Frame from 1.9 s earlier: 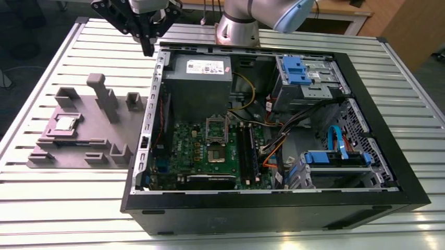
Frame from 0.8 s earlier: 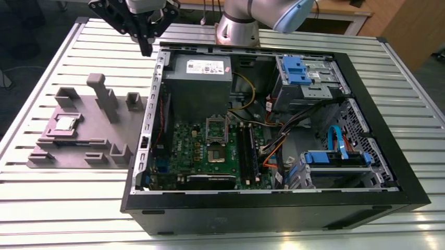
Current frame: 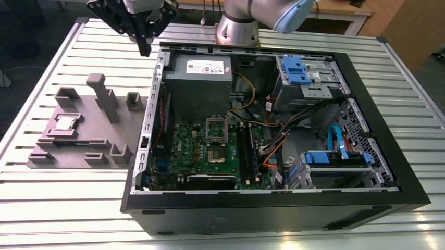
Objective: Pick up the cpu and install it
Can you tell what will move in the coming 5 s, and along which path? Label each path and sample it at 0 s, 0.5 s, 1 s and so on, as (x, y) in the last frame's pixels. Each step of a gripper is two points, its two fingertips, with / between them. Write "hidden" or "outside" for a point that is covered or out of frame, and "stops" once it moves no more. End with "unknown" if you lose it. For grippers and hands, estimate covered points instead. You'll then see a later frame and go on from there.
gripper: (147, 55)/(147, 55) (146, 55)/(146, 55) (145, 55)/(145, 55) (144, 55)/(144, 55) (144, 55)/(143, 55) (142, 55)/(141, 55) (141, 55)/(141, 55) stops

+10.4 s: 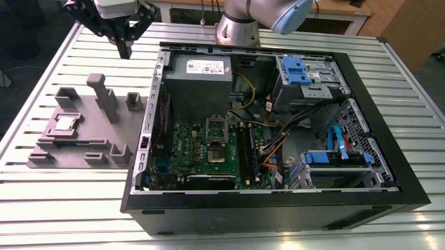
gripper: (127, 58)/(127, 58) (125, 58)/(125, 58) (124, 58)/(124, 58) (123, 58)/(123, 58) (123, 58)/(123, 58) (122, 58)/(122, 58) (121, 58)/(121, 58) (118, 59)/(118, 59) stops

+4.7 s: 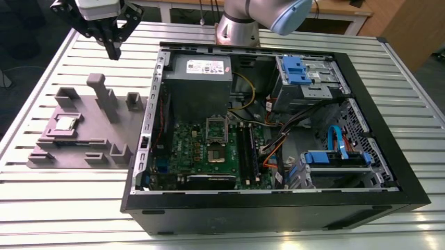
gripper: (116, 59)/(116, 59) (114, 59)/(114, 59) (112, 59)/(112, 59) (110, 59)/(110, 59) (109, 59)/(109, 59) (108, 59)/(108, 59) (107, 59)/(107, 59) stops

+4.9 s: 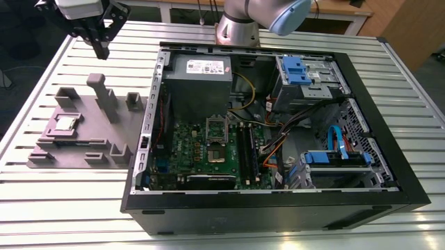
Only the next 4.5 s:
gripper: (104, 59)/(104, 59) (104, 59)/(104, 59) (103, 59)/(103, 59) (102, 58)/(102, 58) (101, 58)/(101, 58) (100, 58)/(100, 58) (99, 58)/(99, 58) stops

